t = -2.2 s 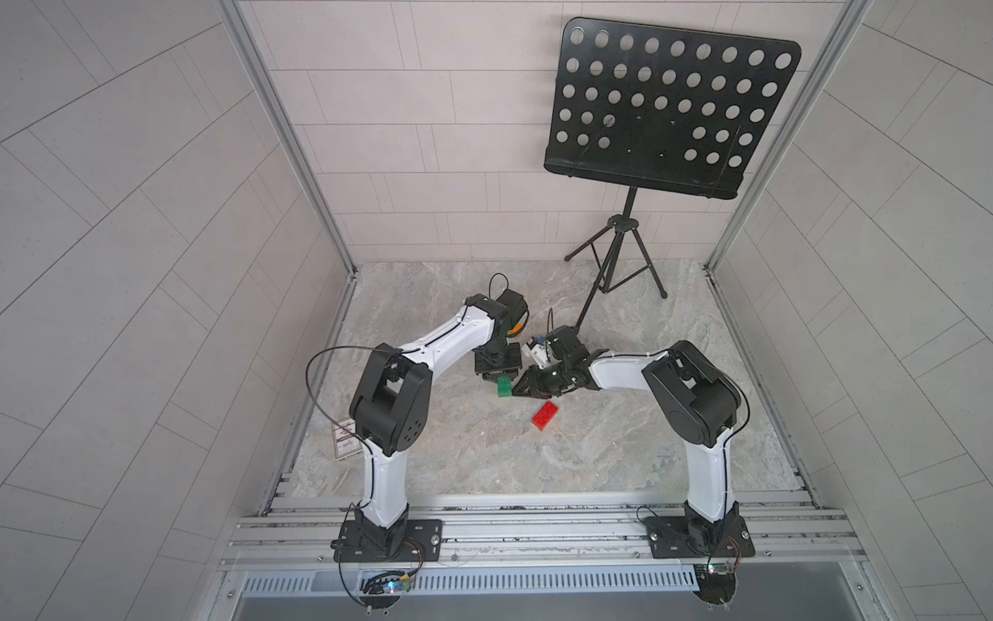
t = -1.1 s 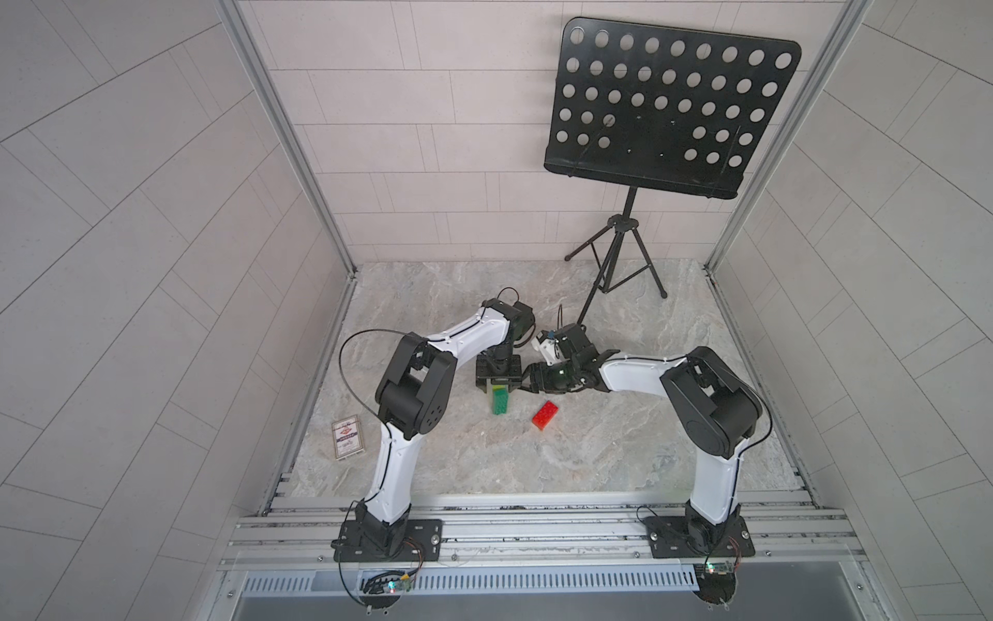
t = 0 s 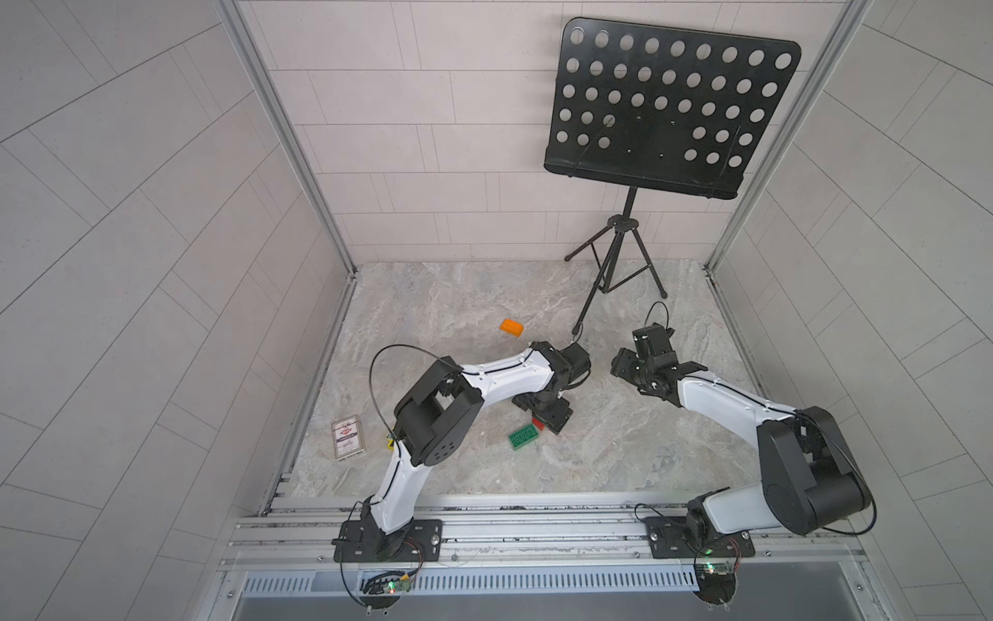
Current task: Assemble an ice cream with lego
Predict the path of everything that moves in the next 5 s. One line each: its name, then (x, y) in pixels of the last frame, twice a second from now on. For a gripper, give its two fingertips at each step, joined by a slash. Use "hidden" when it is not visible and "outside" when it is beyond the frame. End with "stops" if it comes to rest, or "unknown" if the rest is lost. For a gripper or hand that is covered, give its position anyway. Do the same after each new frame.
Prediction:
red lego brick: (545, 415) (545, 415) (519, 389) (499, 373) (498, 381) stops
left gripper: (532, 413)/(552, 427) (535, 410)/(551, 420) (510, 385)/(526, 389) (490, 370)/(507, 370) (489, 378)/(506, 377) stops
right gripper: (611, 365)/(616, 374) (609, 361)/(612, 370) (567, 366)/(570, 374) (528, 376)/(531, 381) (510, 385)/(513, 390) (510, 388)/(513, 393) stops

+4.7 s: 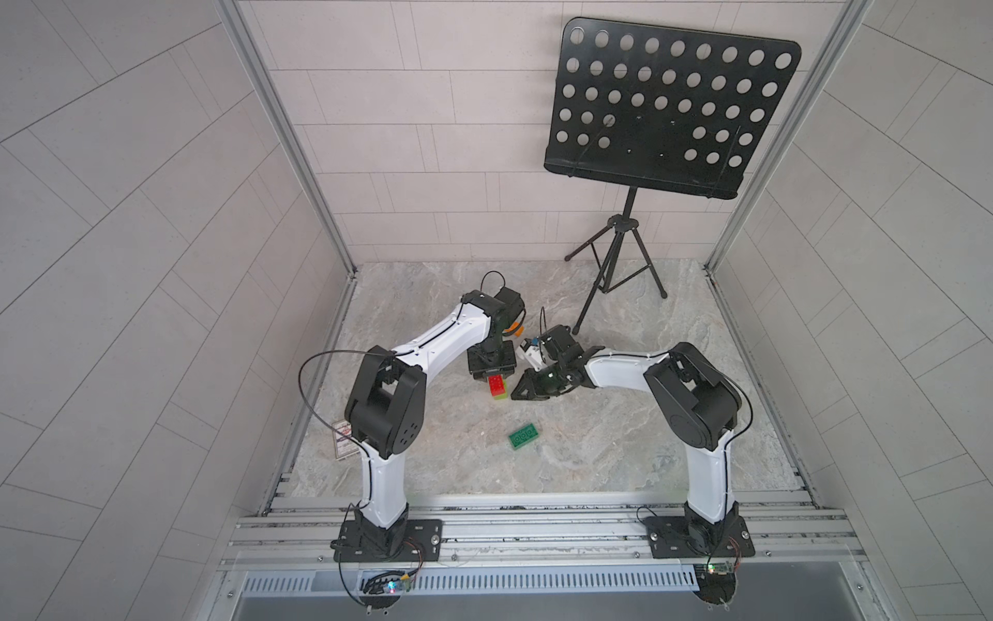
red lego brick: (495, 382) (496, 383) (499, 382) (502, 380) (503, 380) (502, 380) (501, 380) (498, 380) (507, 380) (519, 380) (530, 380)
lime green lego brick: (501, 388) (501, 388) (502, 388) (504, 388) (504, 388) (503, 388) (501, 388) (500, 388) (514, 386) (531, 385) (543, 385)
left gripper: (486, 377)/(504, 374) (487, 379)/(506, 376) (490, 378)/(508, 375) (493, 375)/(511, 373) (495, 374)/(512, 373) (494, 373)/(511, 373) (493, 373)/(511, 374) (490, 376)/(507, 377) (499, 377)/(516, 377) (510, 377)/(528, 377) (520, 377)/(539, 377)
right gripper: (511, 393)/(514, 399) (511, 393)/(514, 399) (511, 393)/(515, 399) (512, 393)/(515, 399) (512, 392)/(515, 398) (511, 388)/(514, 395) (509, 385)/(512, 391) (507, 383)/(511, 390) (522, 378)/(526, 384) (537, 373)/(542, 380) (549, 369)/(553, 376)

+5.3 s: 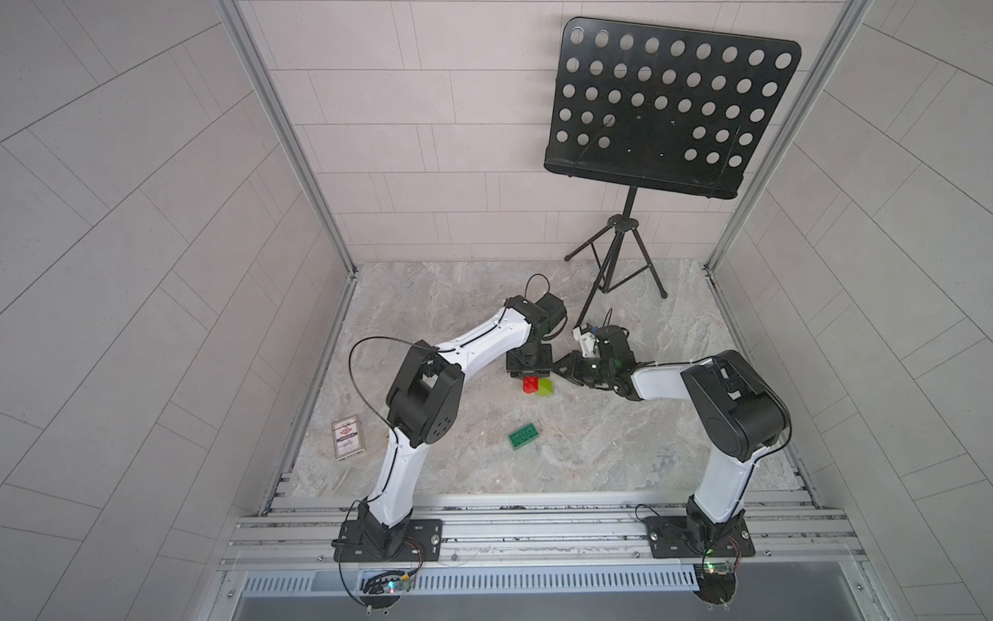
red lego brick: (531, 380) (507, 380) (484, 379) stops
lime green lego brick: (543, 385) (521, 382) (500, 379) (501, 380) (502, 381) (505, 383) (506, 383) (504, 384) stops
left gripper: (521, 376)/(540, 376) (500, 373)/(519, 373) (479, 369)/(498, 371) (478, 375)/(495, 369) (477, 380)/(492, 367) (474, 380)/(490, 364) (459, 378)/(476, 360) (442, 377)/(460, 358) stops
right gripper: (552, 365)/(555, 371) (552, 363)/(555, 369) (552, 360)/(555, 366) (539, 369)/(542, 375) (525, 377)/(528, 383) (528, 374)/(533, 382) (517, 373)/(528, 385) (500, 381)/(514, 392) (493, 382)/(507, 390) (492, 382)/(507, 391) (498, 390)/(507, 376)

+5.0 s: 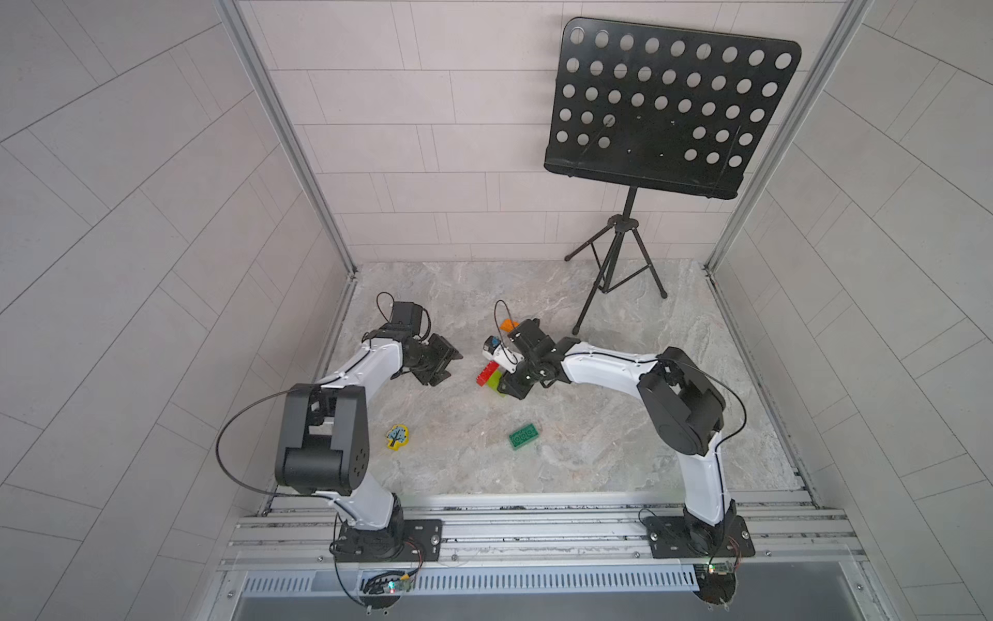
dark green lego brick: (523, 436) (523, 436) (523, 436) (523, 436) (523, 437) (524, 438) (524, 438) (524, 438) (524, 438) (526, 410) (544, 353)
left gripper: (447, 377)/(462, 357) (469, 367)/(483, 348) (476, 374)/(490, 357) (481, 379)/(495, 364) (481, 382)/(497, 366) (481, 386)/(496, 371) (497, 403)/(506, 385) (481, 422)/(489, 399) (460, 419)/(467, 396) (469, 410)/(476, 387) (510, 380)/(522, 358)
right gripper: (498, 390)/(507, 376) (492, 377)/(503, 364) (492, 384)/(504, 372) (494, 392)/(508, 380) (497, 395)/(512, 385) (506, 394)/(525, 391) (527, 380)/(544, 396) (531, 437)/(541, 427) (524, 451)/(534, 432) (528, 421)/(536, 405) (546, 366)/(546, 352)

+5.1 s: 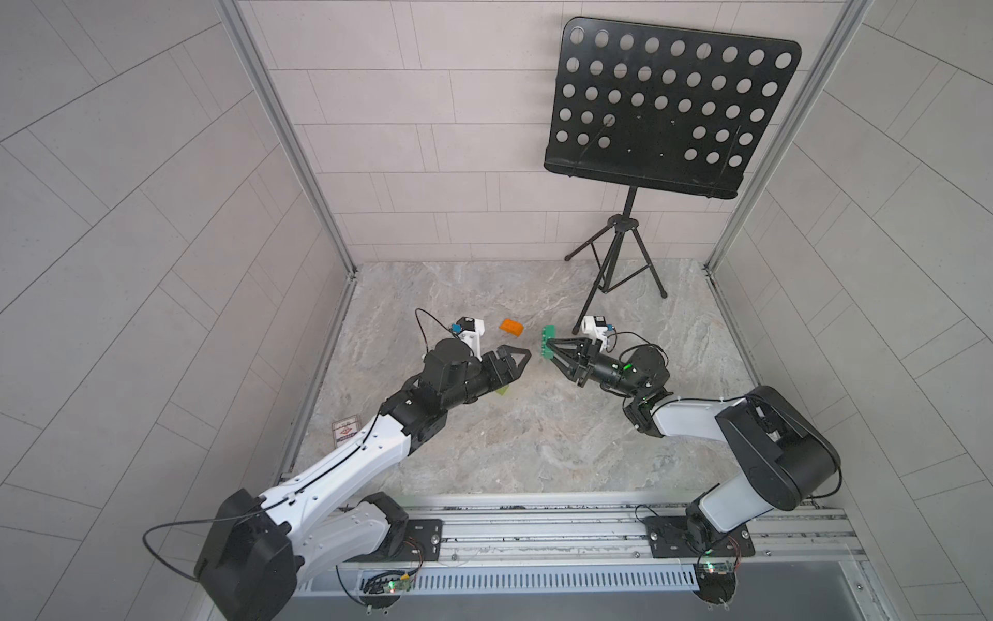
dark green lego brick: (548, 342) (546, 337) (545, 333) (545, 331) (534, 329) (513, 326) (499, 350) (494, 384) (496, 374) (498, 372) (500, 366)
left gripper: (518, 374)/(531, 352) (530, 352)/(540, 331) (534, 345)/(544, 326) (538, 338)/(546, 323) (529, 335)/(537, 322) (509, 334)/(517, 319) (496, 355)/(507, 349) (490, 381)/(506, 390) (488, 369)/(505, 377) (491, 367)/(508, 373) (492, 363)/(509, 368)
right gripper: (549, 356)/(548, 342) (547, 351)/(546, 335) (547, 348)/(545, 332) (547, 348)/(545, 330) (553, 349)/(548, 331) (564, 349)/(553, 334) (564, 365)/(554, 352) (556, 389)/(550, 375) (549, 387)/(543, 374) (543, 387)/(535, 376) (541, 387)/(534, 376)

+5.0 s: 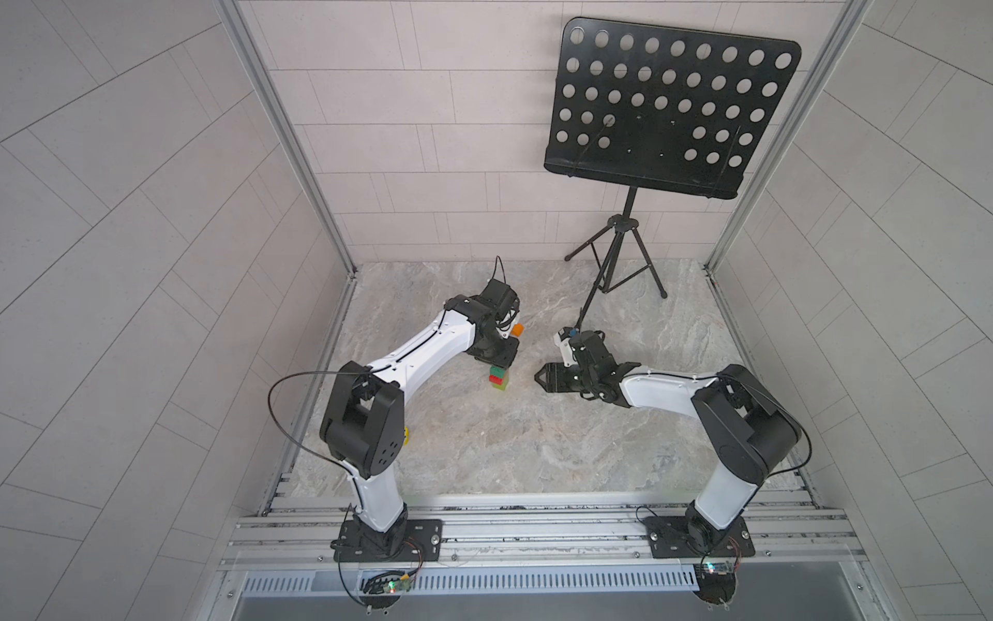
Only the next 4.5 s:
right gripper: (541, 387)/(534, 376) (539, 387)/(531, 377) (536, 390)/(529, 379) (533, 392)/(526, 381) (530, 394)/(522, 383) (529, 396)/(521, 385) (528, 397)/(520, 386) (525, 404)/(515, 392) (522, 419)/(504, 403) (517, 414)/(497, 395)

